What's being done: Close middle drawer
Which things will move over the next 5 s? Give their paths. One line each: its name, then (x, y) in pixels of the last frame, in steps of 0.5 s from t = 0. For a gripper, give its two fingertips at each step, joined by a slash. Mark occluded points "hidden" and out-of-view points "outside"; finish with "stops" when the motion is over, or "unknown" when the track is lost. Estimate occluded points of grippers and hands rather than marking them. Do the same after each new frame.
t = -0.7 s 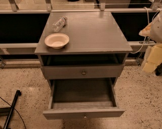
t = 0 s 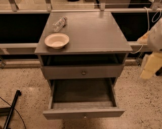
robot gripper with yellow fingers: (137, 41)/(140, 79) (136, 67)/(137, 104) (134, 81)/(134, 117) (132, 87)/(132, 123) (120, 94)/(120, 128) (104, 108)/(103, 124) (96, 116)/(95, 122) (93, 119)/(93, 121) (93, 119)/(93, 120) (94, 118)/(94, 120) (95, 118)/(95, 120)

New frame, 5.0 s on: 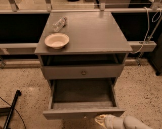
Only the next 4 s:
gray wooden drawer with metal knob: (84, 99) (83, 96) (83, 94) (83, 91) (83, 87) (83, 84) (83, 82) stops
robot gripper with yellow fingers: (95, 118)/(95, 120) (94, 114)/(94, 115) (93, 109)/(93, 111) (92, 104)/(92, 106) (92, 97)/(92, 98) (92, 93)/(92, 95) (92, 90)/(92, 92) (92, 89)/(92, 90) (93, 90)/(93, 91)

